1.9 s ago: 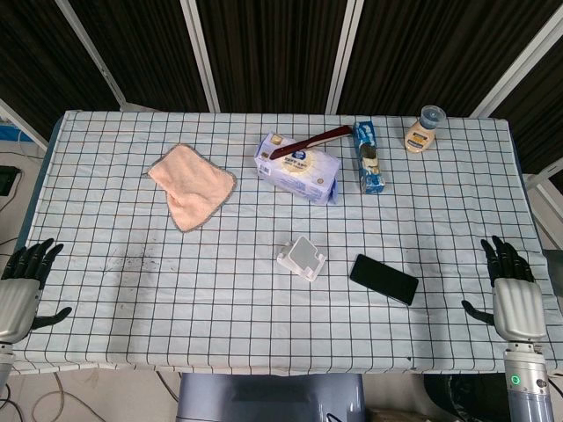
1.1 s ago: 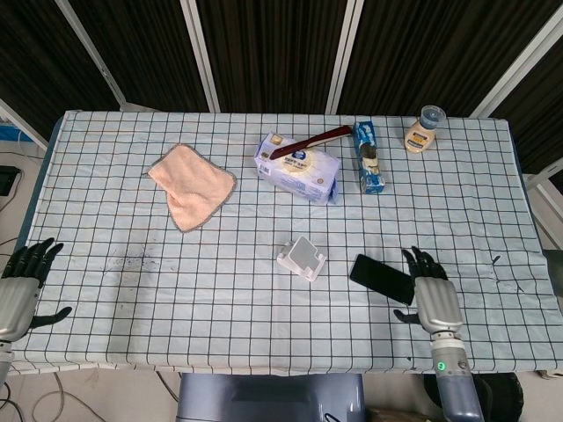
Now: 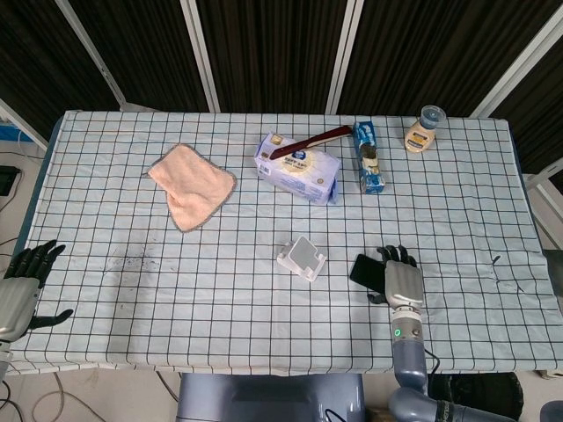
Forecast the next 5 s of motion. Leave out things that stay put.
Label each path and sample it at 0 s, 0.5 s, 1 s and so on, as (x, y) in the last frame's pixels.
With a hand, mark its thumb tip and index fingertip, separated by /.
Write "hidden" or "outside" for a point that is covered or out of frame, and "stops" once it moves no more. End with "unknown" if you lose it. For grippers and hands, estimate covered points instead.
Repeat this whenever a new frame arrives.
black smartphone: (384, 280) (384, 280) (384, 280) (384, 280) (384, 280) (384, 280) (387, 282) (393, 278) (400, 269) (389, 254) (360, 245)
right robot hand: (368, 295)/(377, 249) (374, 296)/(383, 255) (377, 297)/(386, 260) (377, 296)/(386, 263) (376, 296)/(386, 263) (376, 296)/(387, 264) (381, 298)/(391, 265) (387, 295)/(397, 262) (395, 287)/(408, 253) (380, 275)/(396, 243) (349, 266)/(367, 233)

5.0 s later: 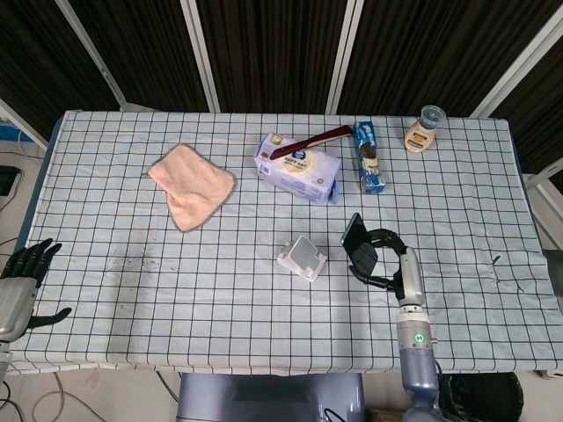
black smartphone: (360, 245) (340, 242) (325, 245) (316, 244) (310, 244) (306, 245) (305, 246) (305, 246) (305, 246) (307, 245) (317, 240)
right robot hand: (349, 266)/(367, 233) (329, 262)/(349, 229) (314, 263)/(334, 232) (306, 262)/(326, 232) (299, 262)/(320, 232) (294, 262)/(316, 233) (293, 262)/(315, 233) (293, 262)/(315, 233) (293, 262)/(315, 233) (295, 261)/(317, 232) (305, 256)/(327, 228)

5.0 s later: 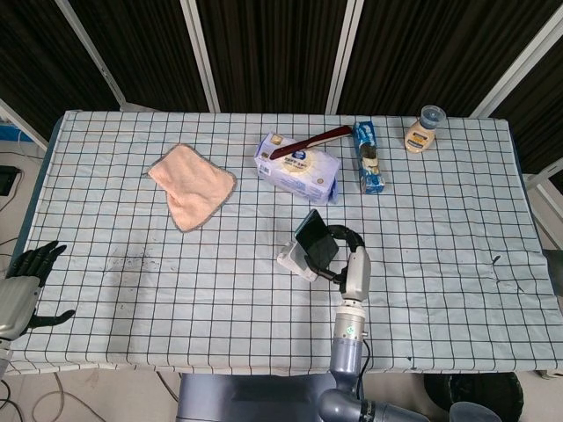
black smartphone: (317, 240) (341, 234) (408, 231) (446, 264) (443, 273) (435, 284) (420, 294) stops
right robot hand: (305, 256)/(327, 228) (330, 251)/(352, 221) (396, 250)/(420, 217) (435, 281)/(455, 246) (435, 292)/(449, 255) (429, 301)/(439, 267) (419, 310)/(429, 262) (421, 308)/(435, 252) (457, 312)/(472, 250) stops
human hand on the left: outside outside outside outside outside outside outside outside outside (415, 220)/(398, 209) (311, 260)/(287, 251)

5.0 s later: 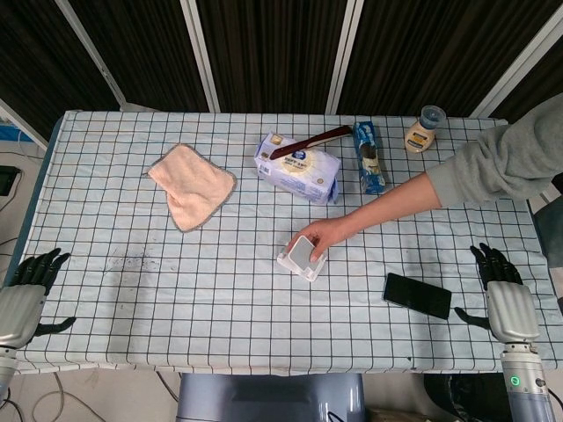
white phone stand: (302, 258) (300, 259) (298, 259) (298, 260) (297, 258) (318, 256) stops
human hand on the left: (311, 260)/(287, 251) (308, 260)/(286, 253) (307, 260)/(286, 255) (308, 266)/(280, 259) (303, 262)/(275, 257) (326, 261)/(297, 257) (331, 261)/(302, 256) (330, 260)/(303, 256) (327, 255)/(306, 253) stops
human hand on the right: outside outside outside outside outside (384, 231)/(356, 252) (372, 234)/(345, 255) (365, 234)/(339, 256) (364, 234)/(338, 256) (363, 234)/(338, 256) (441, 211)/(425, 223)

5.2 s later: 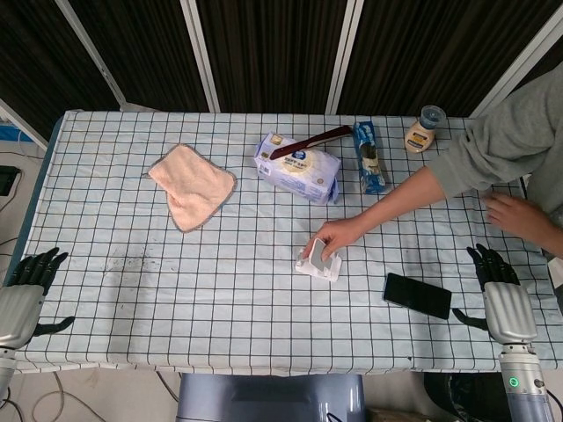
black smartphone: (417, 295) (417, 295) (417, 295) (417, 295) (417, 295) (417, 295) (417, 295) (417, 295) (429, 294) stops
white phone stand: (319, 262) (339, 267) (346, 267) (346, 267) (345, 267) (345, 266) (348, 260) stops
human hand on the left: (323, 258)/(304, 257) (349, 266)/(323, 257) (453, 213)/(436, 199) outside outside (354, 262)/(334, 258) (377, 278)/(356, 262) (413, 313)/(388, 275) (431, 309)/(400, 274) outside outside
human hand on the right: (493, 195)/(483, 201) outside (551, 328)/(553, 344) outside outside outside outside outside outside outside outside

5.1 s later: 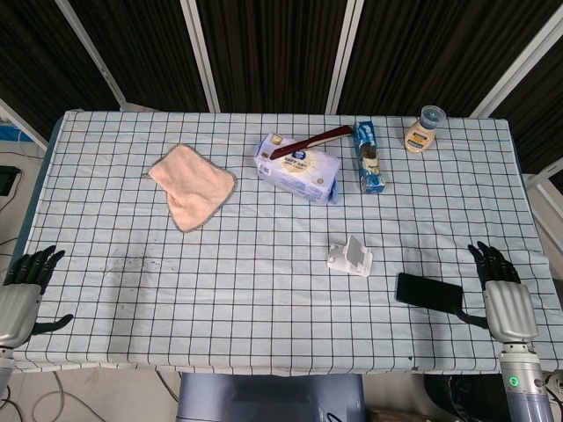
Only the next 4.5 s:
white phone stand: (350, 257) (350, 257) (350, 257) (350, 257) (350, 257) (350, 257) (350, 258) (355, 257) (369, 251) (379, 247)
left robot hand: (73, 316)/(65, 251) (73, 316)/(65, 251) (79, 311)/(73, 247) (81, 308)/(75, 244) (81, 310)/(74, 246) (82, 312)/(76, 247) stops
right robot hand: (453, 307)/(468, 245) (453, 307)/(467, 245) (453, 307)/(467, 245) (419, 307)/(430, 244) (365, 289)/(375, 227) (345, 274)/(354, 225) (338, 266)/(346, 233) (343, 262)/(351, 240) (359, 256)/(366, 234) (368, 252)/(376, 231)

